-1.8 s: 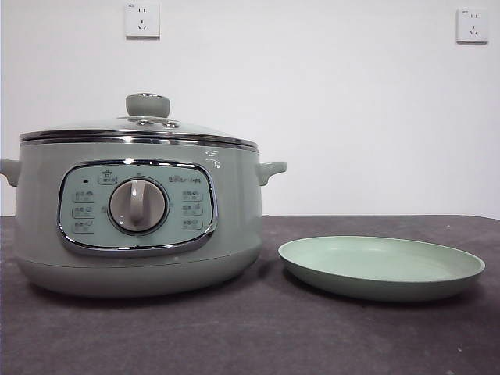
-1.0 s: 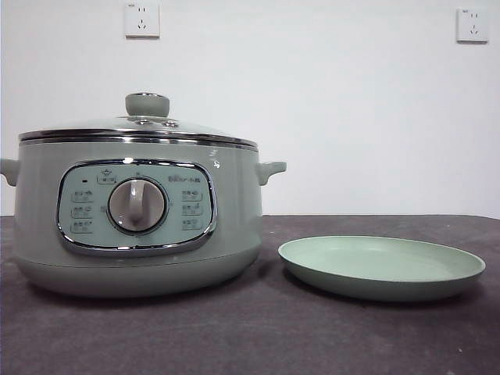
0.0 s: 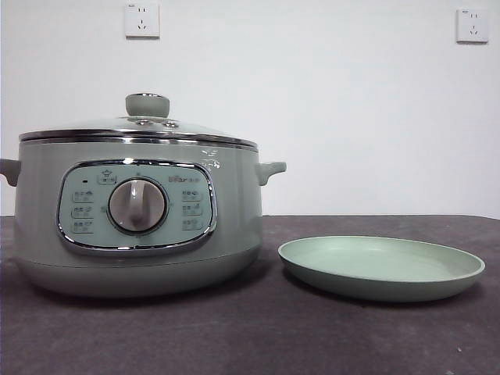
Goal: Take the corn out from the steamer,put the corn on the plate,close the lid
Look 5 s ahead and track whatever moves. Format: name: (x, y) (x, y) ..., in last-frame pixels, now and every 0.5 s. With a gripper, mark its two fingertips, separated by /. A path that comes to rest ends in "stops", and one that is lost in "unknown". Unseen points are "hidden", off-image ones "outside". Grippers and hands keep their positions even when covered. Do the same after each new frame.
glass lid with knob: (140, 130) (140, 130) (140, 130) (140, 130) (140, 130) (126, 116) hidden hidden hidden hidden hidden
left gripper: outside outside (73, 18)/(99, 0) (121, 66)/(164, 43) (127, 108)/(172, 97) (118, 97)/(155, 90) outside outside outside outside outside
right gripper: outside outside (441, 19)/(485, 67) (441, 19)/(486, 68) (441, 19)/(486, 67) (436, 18)/(481, 68) (331, 9)/(370, 66) (197, 39)/(246, 85) (141, 120)/(193, 133) (137, 194)/(179, 196) (146, 189)/(172, 188)

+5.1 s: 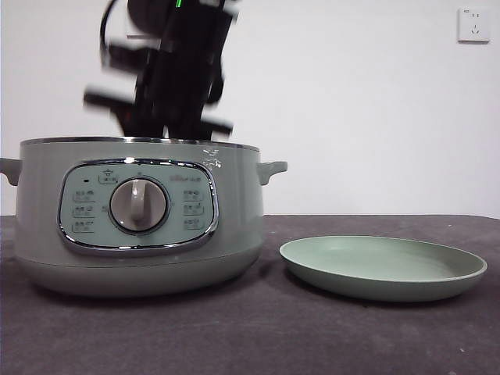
glass lid with knob: hidden hidden hidden (116, 1) (116, 1) (102, 4) (93, 15) (116, 53) (130, 94) (140, 123) (142, 130)
yellow corn cob: hidden (228, 60) (354, 69) (422, 120) (383, 220) (382, 252) (387, 257) stops
left gripper: outside outside outside outside outside outside outside (111, 24)/(150, 25) (126, 69)/(164, 73) (133, 103)/(171, 103) (130, 116)/(172, 110)
right gripper: (148, 184)/(170, 182) (211, 71)/(241, 60) (332, 88)/(359, 74) (397, 142)/(426, 125) (360, 236)/(393, 223) (359, 254)/(396, 243) (360, 186)/(411, 186) (377, 112)/(430, 118) (402, 112)/(457, 116) (415, 112)/(470, 115) (415, 112)/(470, 115)

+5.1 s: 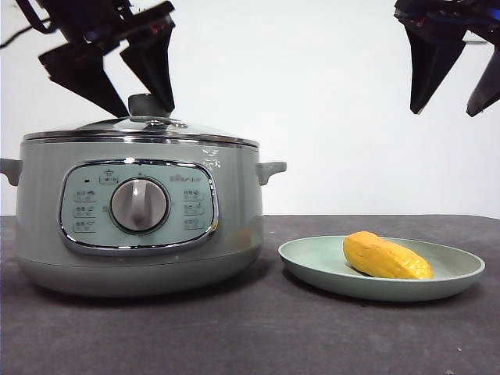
left gripper: (127, 117)/(173, 110) outside (0, 43)/(4, 19) outside outside outside outside outside outside outside outside
right gripper: (415, 112)/(470, 115) (454, 45)/(498, 51) outside outside outside outside outside outside outside outside outside

